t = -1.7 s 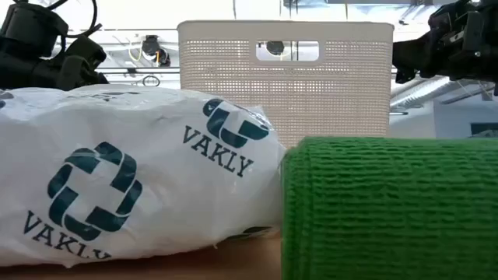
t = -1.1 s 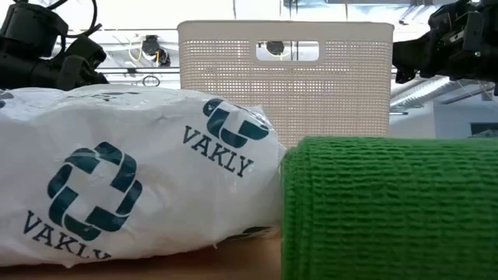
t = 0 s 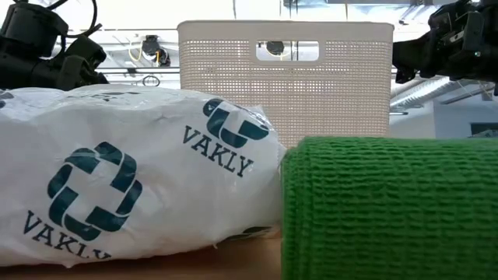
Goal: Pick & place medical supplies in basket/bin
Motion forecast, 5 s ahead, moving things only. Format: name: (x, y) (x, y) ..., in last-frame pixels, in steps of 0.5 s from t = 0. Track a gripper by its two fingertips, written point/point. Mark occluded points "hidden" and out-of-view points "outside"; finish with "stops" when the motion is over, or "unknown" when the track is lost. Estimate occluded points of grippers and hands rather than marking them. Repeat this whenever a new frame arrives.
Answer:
robot's left gripper: (145, 106)/(145, 105) (145, 106)/(145, 105) (145, 106)/(145, 105) (145, 106)/(145, 106) (148, 90)/(147, 88) (148, 58)/(146, 55) outside (132, 18)/outside (50, 78)/outside outside (16, 154)/outside
robot's right gripper: (380, 50)/(380, 50) (380, 50)/(380, 50) (380, 50)/(380, 50) (380, 49)/(380, 49) (380, 49)/(380, 49) (380, 50)/(380, 50) (379, 53)/(379, 53) (378, 71)/(378, 71) (376, 65)/(376, 65) stops

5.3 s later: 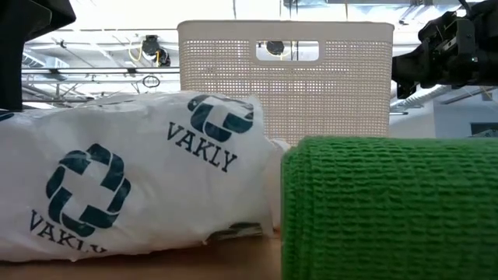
white VAKLY gauze package: (118, 177) (113, 149) (108, 47) (121, 0) hidden hidden hidden (173, 8) (231, 3) (271, 45) (278, 92)
robot's left gripper: (0, 187)/outside outside outside outside outside outside outside outside outside (284, 29)/(284, 29) (263, 72)/(263, 72)

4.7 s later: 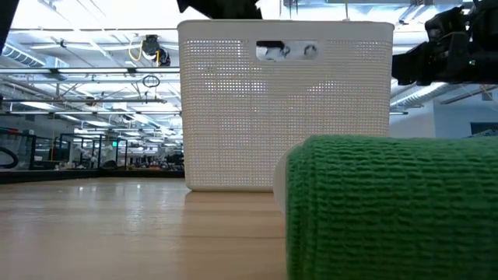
white VAKLY gauze package: (284, 66) (274, 110) (265, 153) (263, 167) stops
robot's left gripper: (283, 48)/(283, 48) (264, 92)/(264, 92) (260, 143)/(260, 143) (263, 148)/(261, 146) (250, 65)/(247, 59) (161, 25)/(161, 25) (161, 71)/(161, 70) (150, 89)/(149, 88) (151, 83)/(150, 82) stops
robot's right gripper: (375, 63)/(375, 63) (375, 70)/(375, 70) (374, 68)/(374, 68) (374, 68)/(374, 68) (374, 70)/(374, 70) (373, 72)/(373, 72) (374, 58)/(374, 58) outside outside outside (425, 87)/(415, 104)

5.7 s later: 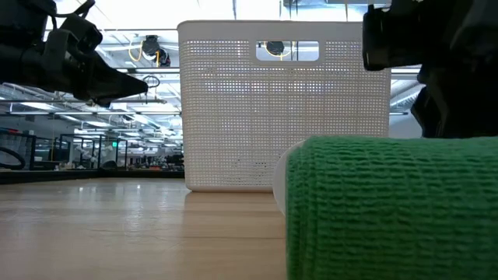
black bandage roll: hidden (403, 110) hidden hidden hidden hidden (300, 11) (284, 44) hidden hidden hidden
robot's left gripper: (150, 86)/(149, 85) (150, 86)/(149, 85) (150, 87)/(149, 85) (150, 87)/(149, 85) (150, 86)/(149, 85) (150, 89)/(148, 88) (150, 89)/(148, 88) (150, 90)/(149, 89) (150, 91)/(149, 91) (149, 95)/(148, 95) (149, 96)/(148, 96)
robot's right gripper: (421, 161)/(415, 163) (414, 91)/(410, 96) outside outside outside outside (307, 4)/(307, 7) (293, 47)/(293, 48) (289, 91)/(289, 91) (287, 121)/(286, 120) (290, 145)/(288, 145)

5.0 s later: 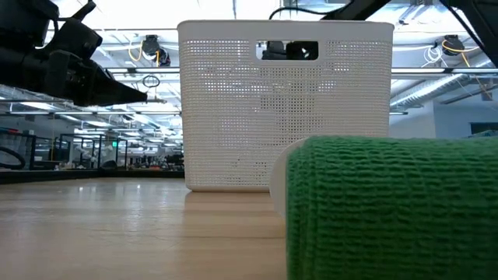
robot's left gripper: (149, 96)/(148, 96) (149, 96)/(148, 96) (149, 96)/(148, 96) (149, 96)/(148, 95) (149, 96)/(148, 95) (149, 96)/(148, 96) (149, 96)/(148, 96) (149, 97)/(148, 95) (147, 91)/(145, 88) outside outside
robot's right gripper: (290, 145)/(288, 145) (295, 150)/(294, 149) (295, 148)/(294, 147) (295, 136)/(294, 133) (310, 50)/(310, 50) outside outside outside (397, 43)/(397, 43) (409, 31)/(409, 31) (406, 28)/(406, 28)

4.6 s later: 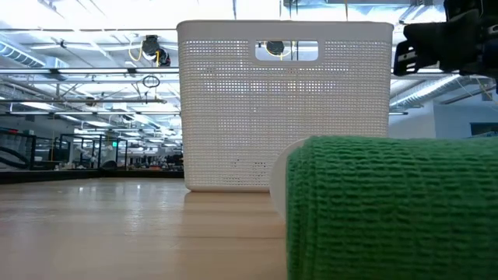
green bandage roll: (412, 215) (412, 215) (412, 215) (412, 215) (411, 213) (409, 211) (411, 201) hidden hidden hidden (126, 5)
amber pill bottle with white cap: (317, 184) (317, 184) (317, 184) (317, 184) (312, 185) (308, 185) (305, 185) (322, 186) (341, 187) stops
robot's left gripper: outside outside outside outside (454, 60)/outside (413, 207)/outside (452, 247)/outside outside outside outside (137, 11)/(134, 7)
robot's right gripper: (408, 29)/(408, 29) (406, 24)/(406, 24) (407, 19)/(407, 19) (407, 18)/(407, 18) (406, 23)/(406, 23) (405, 27)/(405, 27) (405, 27)/(405, 27) (405, 27)/(405, 27) (405, 27)/(405, 27) (405, 28)/(405, 28) (403, 20)/(403, 20)

